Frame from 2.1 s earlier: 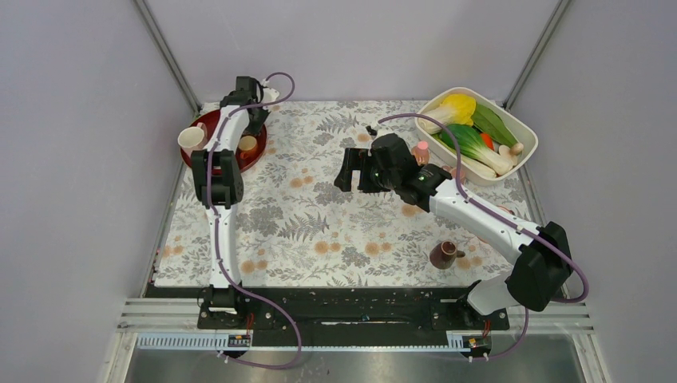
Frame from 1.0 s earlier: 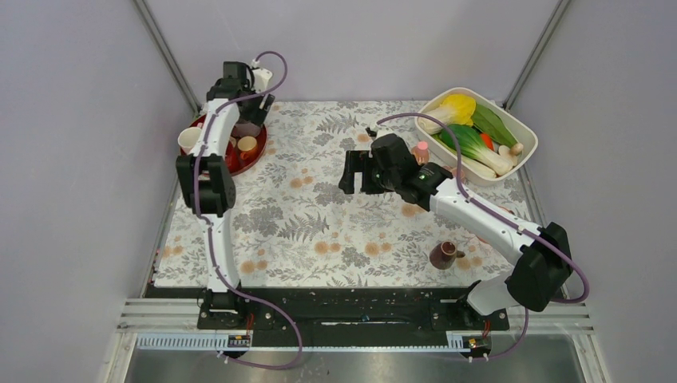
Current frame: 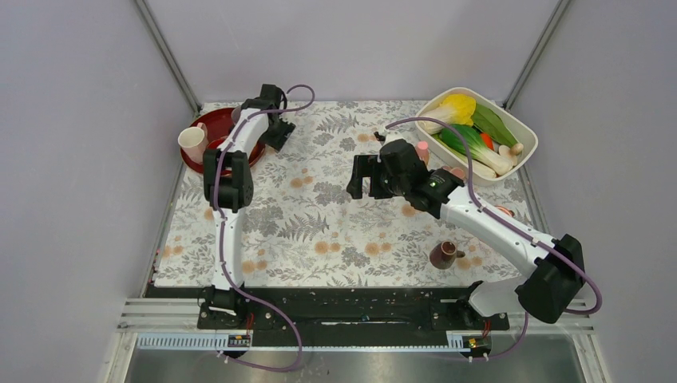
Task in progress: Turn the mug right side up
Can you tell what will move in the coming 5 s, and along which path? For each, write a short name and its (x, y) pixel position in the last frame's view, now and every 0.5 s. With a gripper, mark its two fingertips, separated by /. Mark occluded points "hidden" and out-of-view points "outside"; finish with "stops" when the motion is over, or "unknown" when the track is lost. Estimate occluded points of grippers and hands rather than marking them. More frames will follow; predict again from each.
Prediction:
round red tray: (223, 142) (223, 142) (227, 145) (239, 165) (235, 172) stops
cream mug: (194, 141) (194, 141) (197, 138) (203, 148) (198, 152) (200, 153) (200, 153) (200, 153) (200, 153) hidden hidden
mauve mug: (243, 120) (243, 120) (246, 129) (261, 156) (255, 168) stops
small tan cup: hidden hidden (244, 160) (234, 184) (224, 192) stops
red mug: (220, 152) (220, 152) hidden hidden hidden hidden (198, 180) (198, 180) (198, 180) hidden hidden
brown ribbed mug: (444, 255) (444, 255) (444, 255) (444, 255) (444, 255) (444, 255) (443, 254) (438, 253) (433, 253) (401, 211) (365, 163)
robot's left gripper: (265, 144)/(277, 151) (263, 144)/(272, 149) (265, 164)/(265, 164) (256, 199)/(256, 199) (241, 211)/(244, 219) (257, 203)/(263, 214) (266, 202)/(273, 213) (266, 202)/(273, 213) (266, 203)/(273, 214) (273, 172)/(284, 189) (324, 164)/(326, 181)
robot's right gripper: (348, 188)/(376, 186) (349, 187)/(377, 185) (350, 188)/(378, 185) (353, 188)/(382, 185) (362, 191)/(392, 188) (430, 207)/(462, 216) (466, 234)/(479, 257) (450, 243)/(455, 261) (446, 248)/(446, 249) (413, 193)/(415, 194) (364, 138)/(365, 138)

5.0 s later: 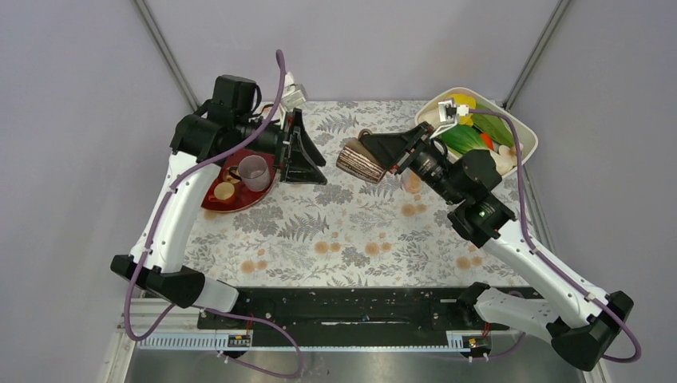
brown ribbed mug: (362, 160) (354, 155) (335, 144) (273, 113) (248, 130) (237, 140) stops
robot's left gripper: (326, 163)/(328, 179) (339, 152)/(338, 160) (342, 148)/(342, 149) (275, 117)/(276, 117) (248, 136)/(249, 137) (243, 146)/(244, 146) (233, 137)/(247, 143) (227, 108)/(249, 117) (234, 134)/(256, 143) stops
robot's right gripper: (362, 135)/(363, 135) (352, 130)/(353, 130) (345, 128)/(362, 124) (354, 138)/(380, 144) (360, 156)/(386, 162) (368, 163)/(396, 169) (389, 164)/(421, 172) (479, 183)/(505, 206) (515, 211)/(531, 237) (515, 208)/(530, 232) (501, 213)/(512, 229)

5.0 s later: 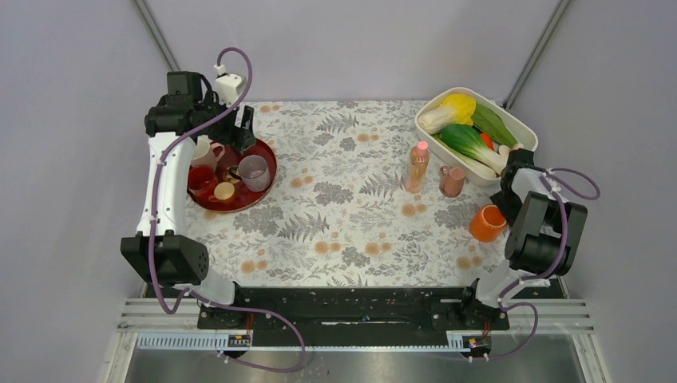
orange mug: (489, 223) (471, 230) (441, 232) (405, 229) (371, 218) (360, 210) (357, 202) (348, 188) (321, 158) (269, 133) (256, 143)
robot's left gripper: (231, 131)/(254, 141) (232, 131)/(254, 141) (239, 133)/(261, 143) (266, 151)/(284, 160) (322, 191)/(330, 194) (343, 195)/(348, 195) (348, 203)/(350, 200) (348, 187)/(348, 186) (326, 164)/(327, 164) (278, 133)/(279, 133) (267, 144)/(268, 145)
robot's right gripper: (501, 212)/(513, 228) (495, 225)/(498, 228) (453, 211)/(457, 214) (405, 205)/(408, 207) (367, 191)/(370, 192) (357, 181)/(360, 181) (354, 171)/(357, 171) (346, 160)/(361, 162) (353, 167)/(377, 173) (359, 172)/(384, 178) (362, 177)/(387, 183)

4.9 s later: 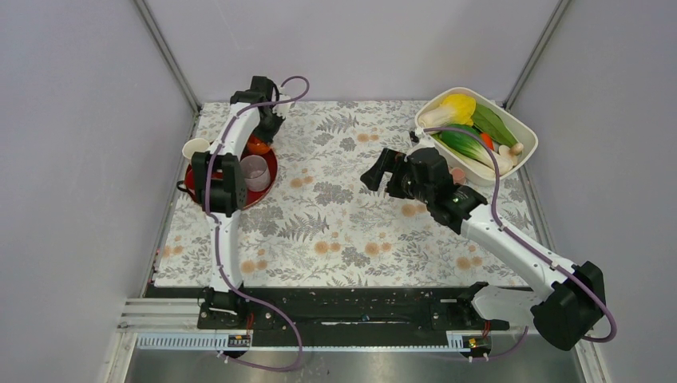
pink mug: (452, 181) (452, 181) (452, 181) (452, 181) (452, 181) (452, 181) (452, 181) (454, 184) (463, 178) (463, 150) (413, 121)
robot's left gripper: (267, 144)/(269, 145) (259, 149)/(260, 149) (255, 152)/(261, 154) (251, 130)/(267, 137) (249, 132)/(268, 141) (249, 139)/(269, 148) (250, 141)/(270, 150) (251, 142)/(270, 151) (251, 144)/(270, 153) (254, 137)/(273, 146) (277, 123)/(294, 137)
robot's right gripper: (362, 177)/(387, 182) (365, 178)/(391, 184) (373, 181)/(400, 188) (436, 160)/(464, 172) (450, 158)/(481, 165) (449, 163)/(466, 160) (441, 166)/(456, 162) (445, 175)/(456, 172) (450, 179)/(454, 178) (499, 119)/(504, 119) (436, 87)/(440, 87)

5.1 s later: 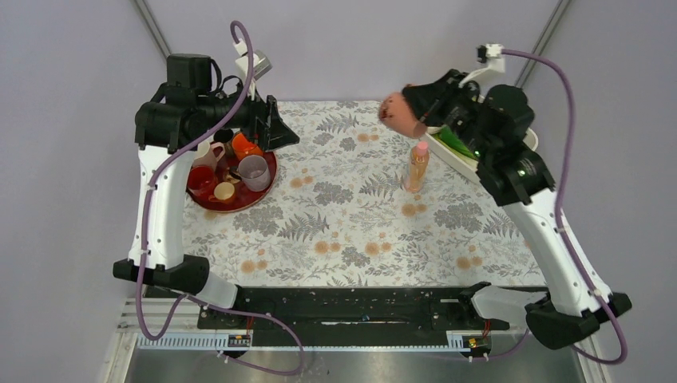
pink mug: (402, 115) (353, 124) (344, 127) (322, 131) (273, 155) (245, 189) stops
robot's left gripper: (282, 120)/(298, 137) (311, 114)/(318, 126) (334, 129)/(332, 133) (324, 115)/(324, 115) (266, 182)/(268, 183) (251, 191)/(252, 192) (250, 196)/(251, 197) (246, 190)/(257, 198) (236, 164)/(257, 176) (211, 210)/(245, 212) (210, 211)/(243, 209)
robot's right gripper: (404, 89)/(407, 89) (349, 97)/(351, 96) (337, 101)/(339, 100) (331, 103)/(356, 98) (351, 124)/(382, 122) (359, 134)/(390, 132) (364, 132)/(396, 130) (366, 135)/(398, 133) (411, 155)/(444, 158) (437, 214)/(467, 222) (446, 203)/(475, 213)

